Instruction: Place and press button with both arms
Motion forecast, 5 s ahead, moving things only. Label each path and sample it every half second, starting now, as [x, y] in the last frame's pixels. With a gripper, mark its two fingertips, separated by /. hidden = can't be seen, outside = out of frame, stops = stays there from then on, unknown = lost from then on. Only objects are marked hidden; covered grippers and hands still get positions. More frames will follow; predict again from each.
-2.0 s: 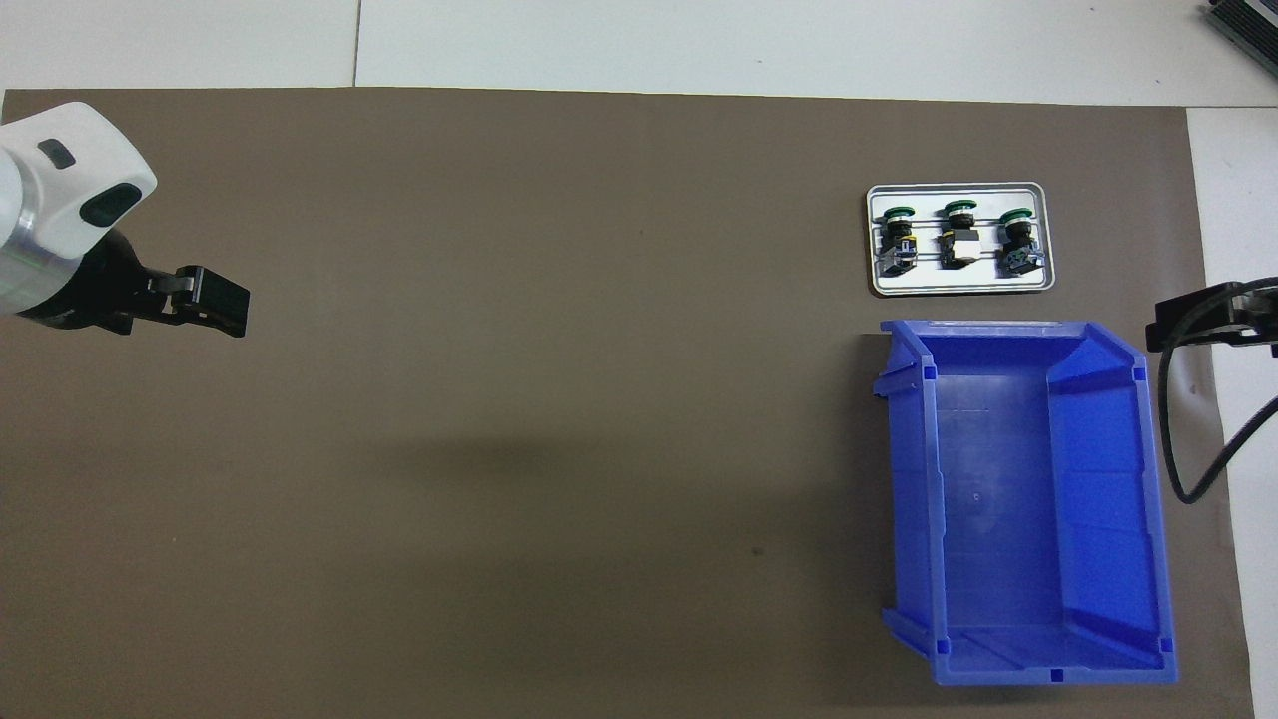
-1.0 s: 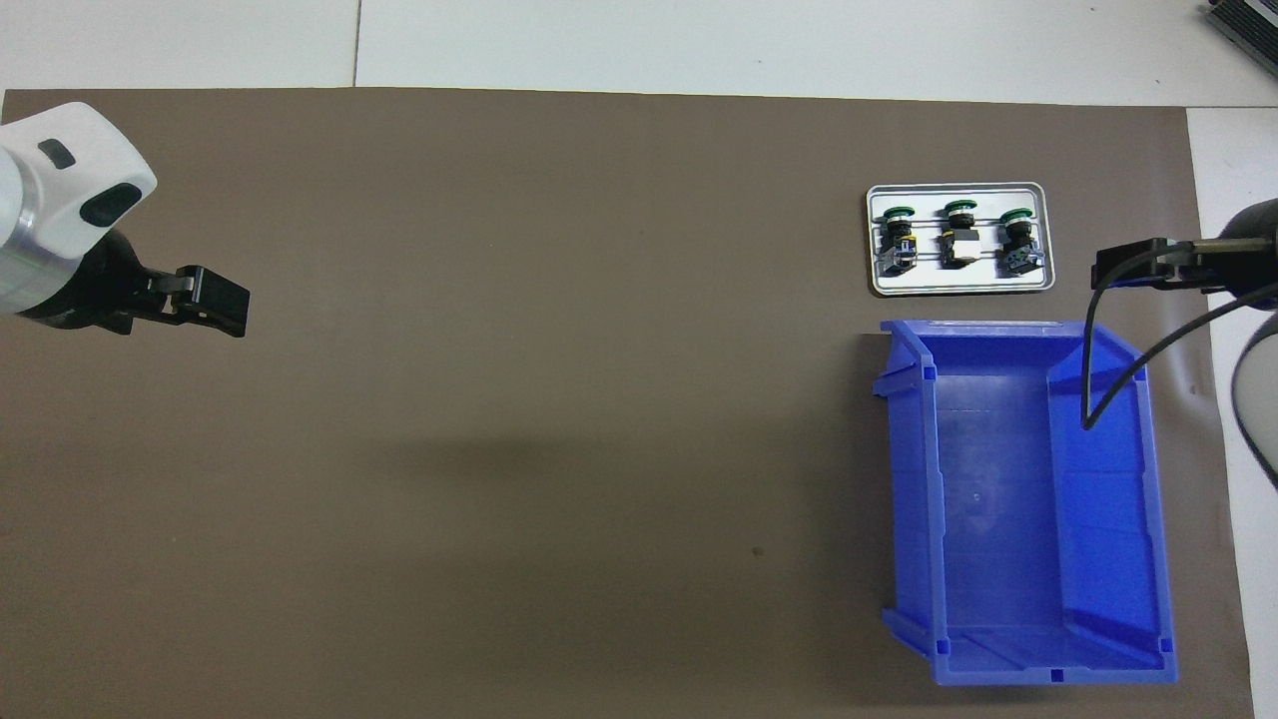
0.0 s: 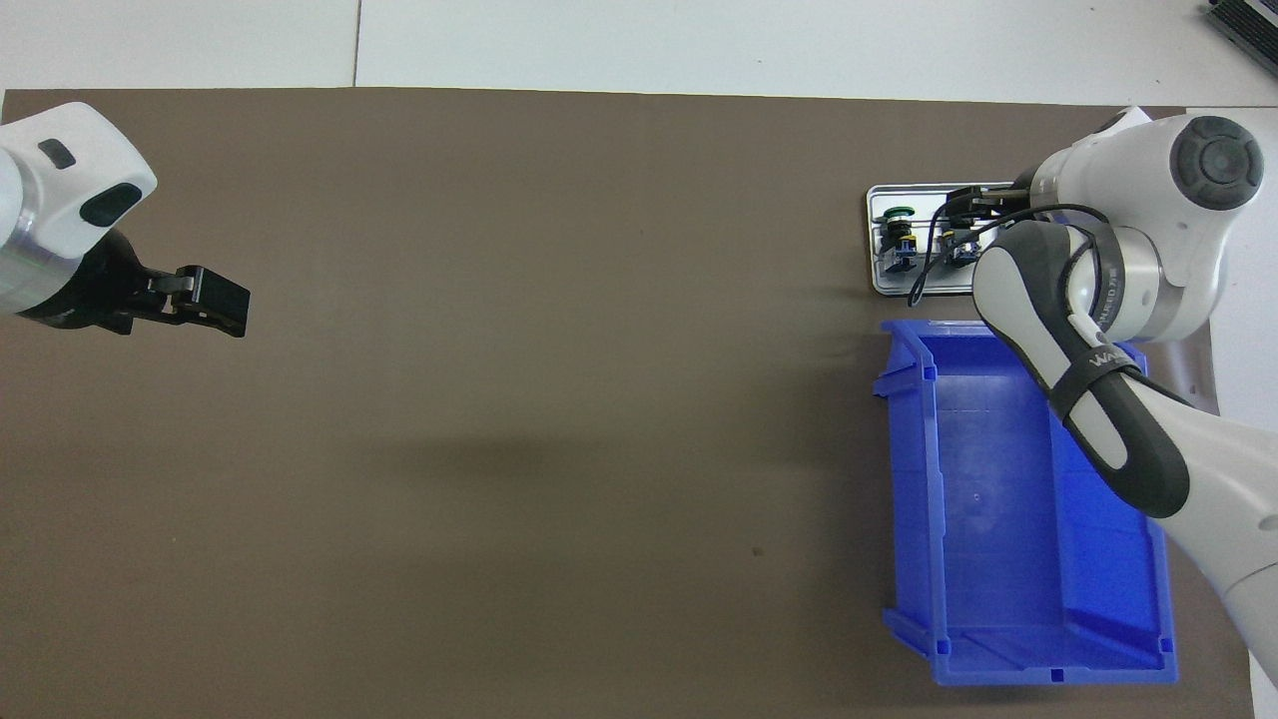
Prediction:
green push button: [961, 234] [961, 234] [961, 234] [979, 218] [991, 186] [807, 190] hidden hidden [519, 382] hidden hidden
robot's left gripper: [233, 322]/[125, 321] [233, 322]/[125, 321] [233, 322]/[125, 321] [233, 322]/[125, 321] [233, 322]/[125, 321] [233, 322]/[125, 321] [233, 322]/[125, 321] [247, 323]/[139, 320] [244, 313]/[146, 283] [230, 321]/[158, 258] [241, 357]/[192, 278]
robot's right gripper: [1024, 210]/[957, 209] [1001, 218]/[943, 216] [987, 234]/[944, 234] [991, 221]/[962, 221] [1005, 188]/[972, 177] [820, 226]/[798, 197] [637, 326]/[626, 292] [541, 381]/[533, 350] [517, 397]/[509, 367] [524, 411]/[512, 359] [583, 392]/[551, 322]

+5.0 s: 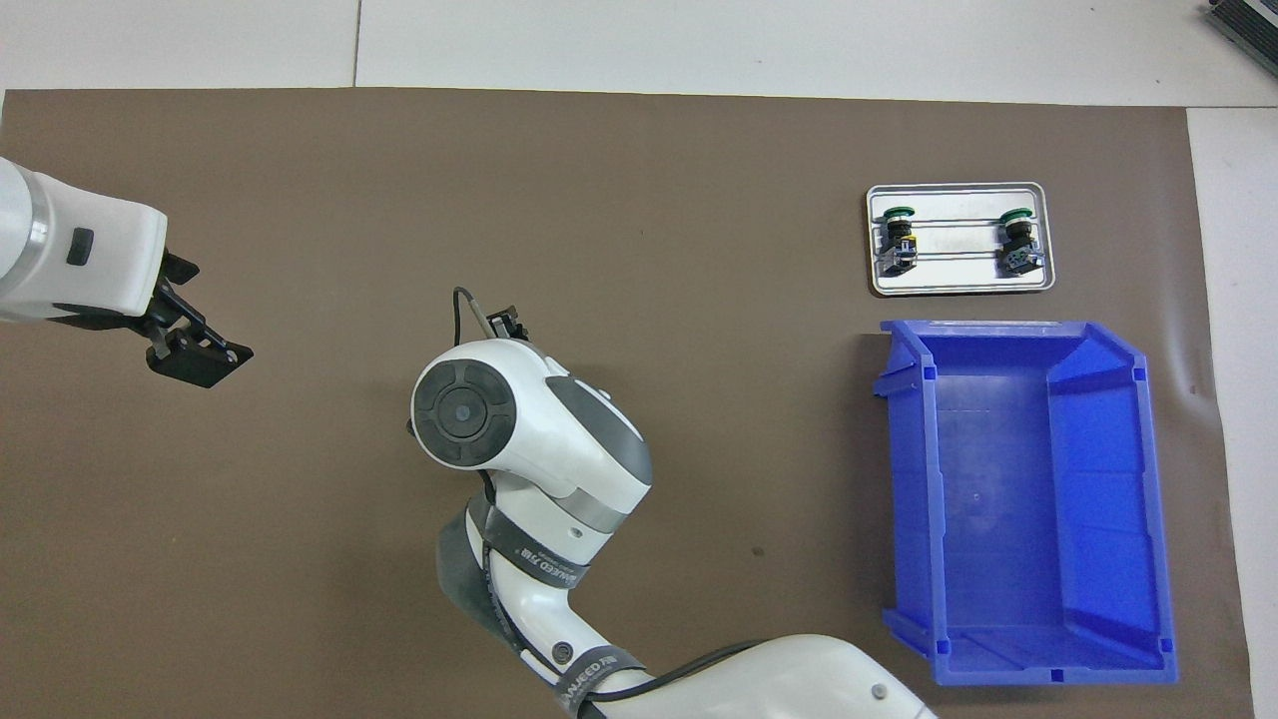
robot's left gripper: [241, 357]/[192, 278] [328, 359]/[289, 275] [416, 366]/[388, 298] [485, 384]/[459, 307] [500, 394]/[482, 322] [524, 415]/[506, 347] [550, 423]/[533, 359] [552, 421]/[534, 358] [556, 418]/[538, 358] stops
robot's right gripper: [583, 392]/[551, 322] [791, 318]/[734, 253] [1030, 267]/[947, 216] [1190, 280]/[1079, 257] outside/[1160, 307] [1254, 331]/[1138, 312] [1251, 333]/[1135, 315] stops

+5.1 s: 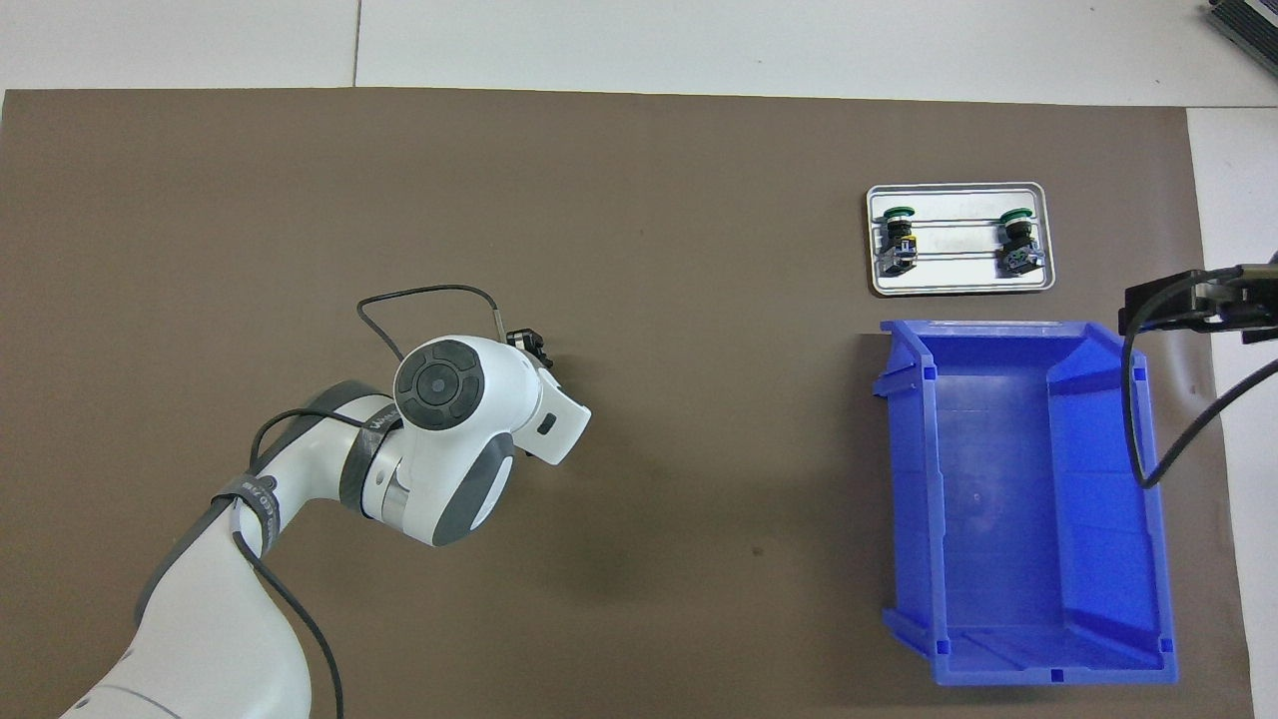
green push button: hidden hidden hidden hidden [425, 313] [358, 298] [296, 309] [254, 324] [257, 337] [303, 332] [391, 322]
robot's left gripper: [555, 416]/[545, 363] [550, 398]/[545, 368] [533, 383]/[527, 354] [487, 329]/[474, 301] [444, 320]/[429, 292] [377, 307]/[364, 278] [313, 321]/[304, 291] [268, 332]/[260, 301] [273, 353]/[267, 321] [334, 339]/[328, 305] [521, 307]/[509, 274]

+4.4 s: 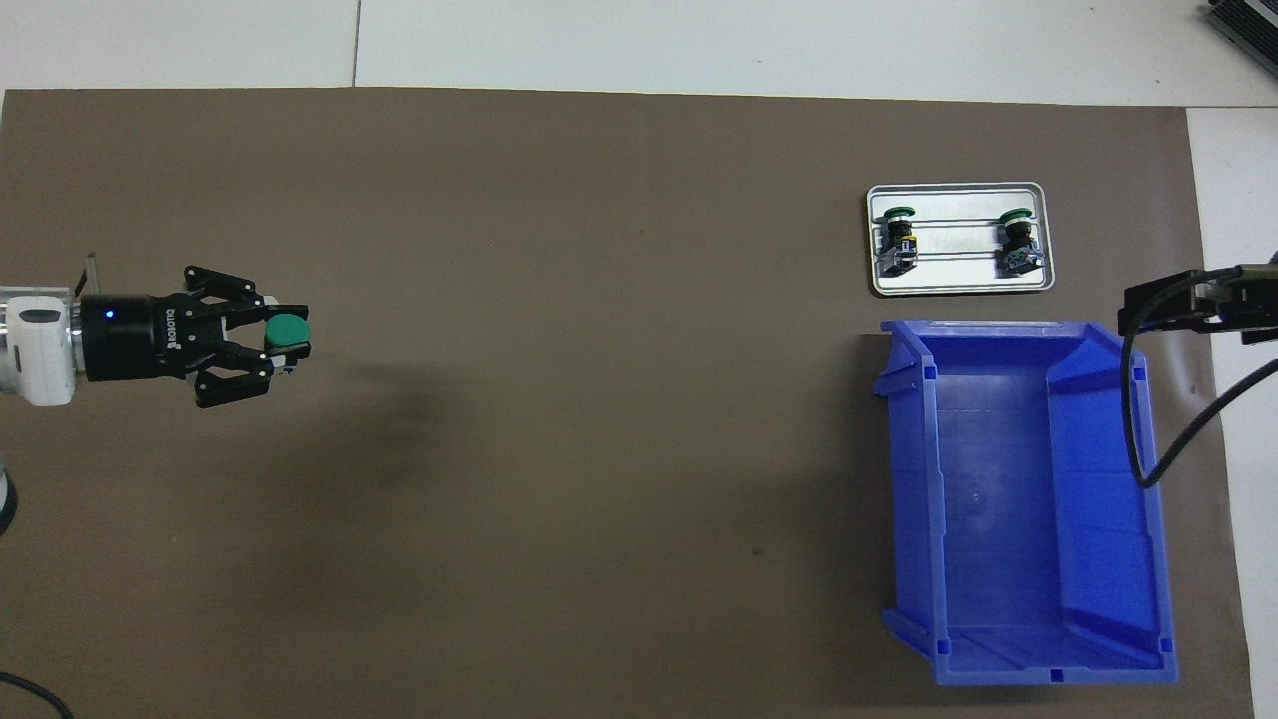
green push button: [288, 334] [376, 324] [464, 314] [520, 313] [519, 327] [532, 339] [545, 350] stops
robot's left gripper: [308, 344]/[303, 311] [494, 304]/[482, 271] [542, 312]/[528, 280] [512, 322]/[503, 290] [542, 336]/[534, 304] [555, 353]/[547, 322] [563, 357]/[556, 326] stops

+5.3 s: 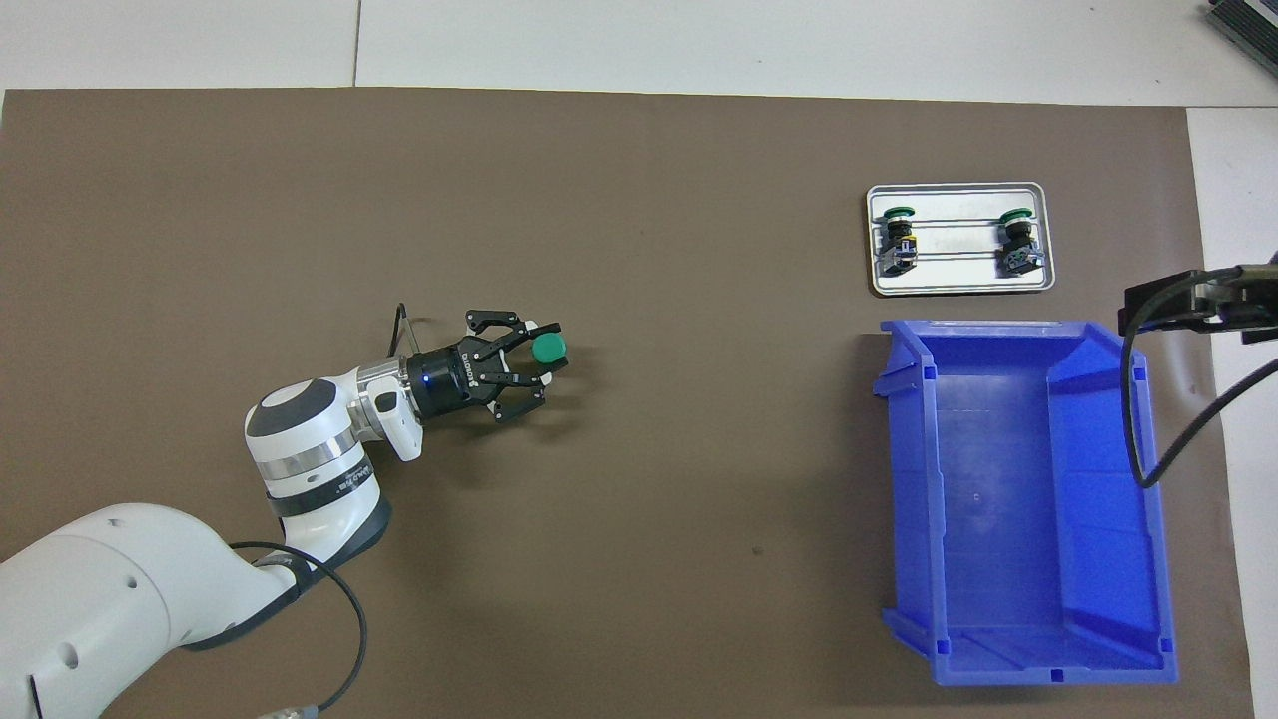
robot's left gripper: [566, 354]/[557, 324] [566, 365]/[552, 319] [561, 377]/[539, 309] [557, 361]/[535, 293] [531, 293]/[518, 224] [484, 249]/[470, 184] [411, 275]/[360, 211] [453, 300]/[377, 250] [452, 299]/[381, 252] [458, 301]/[382, 264] [312, 307]/[224, 291]

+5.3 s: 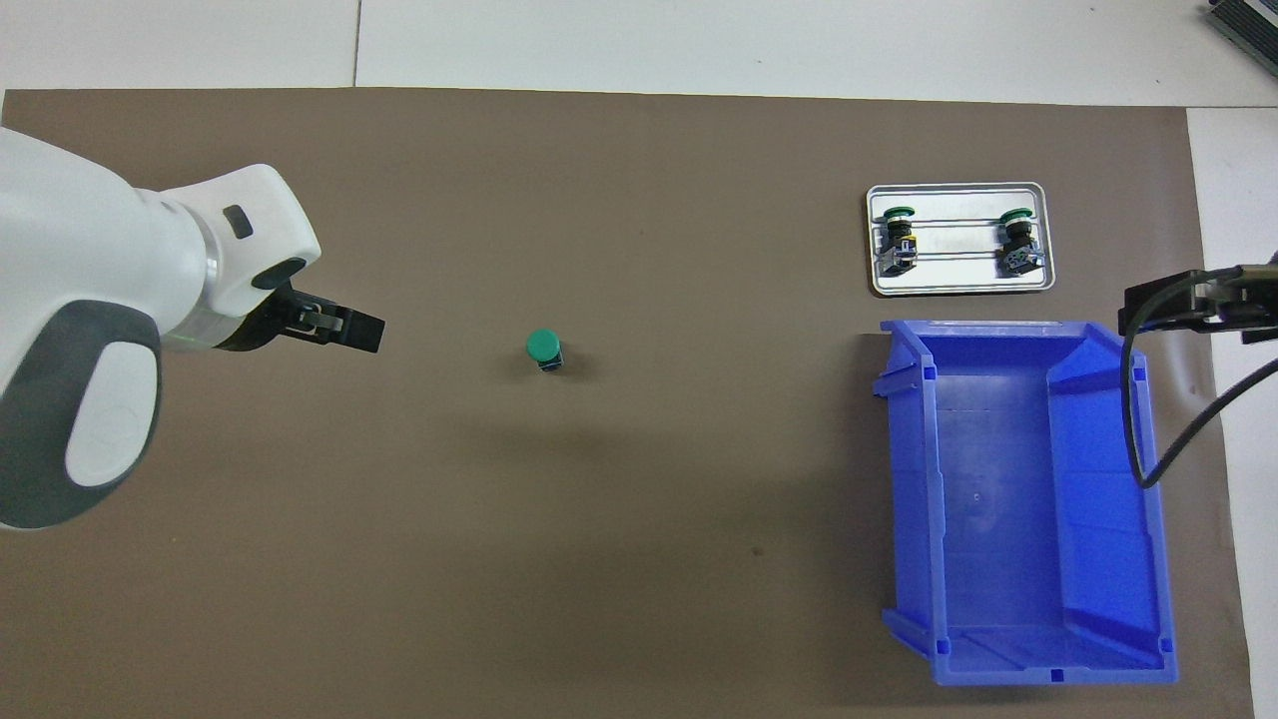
robot's left gripper: [366, 331]/[281, 310] [530, 356]/[497, 353] [536, 328]/[536, 328] [539, 329]/[538, 329] [542, 332]/[542, 332] [530, 324]/[529, 324] [336, 278]/[335, 279] [156, 337]/[152, 338] [188, 293]/[105, 295] [192, 263]/[83, 258] [189, 266]/[82, 262]

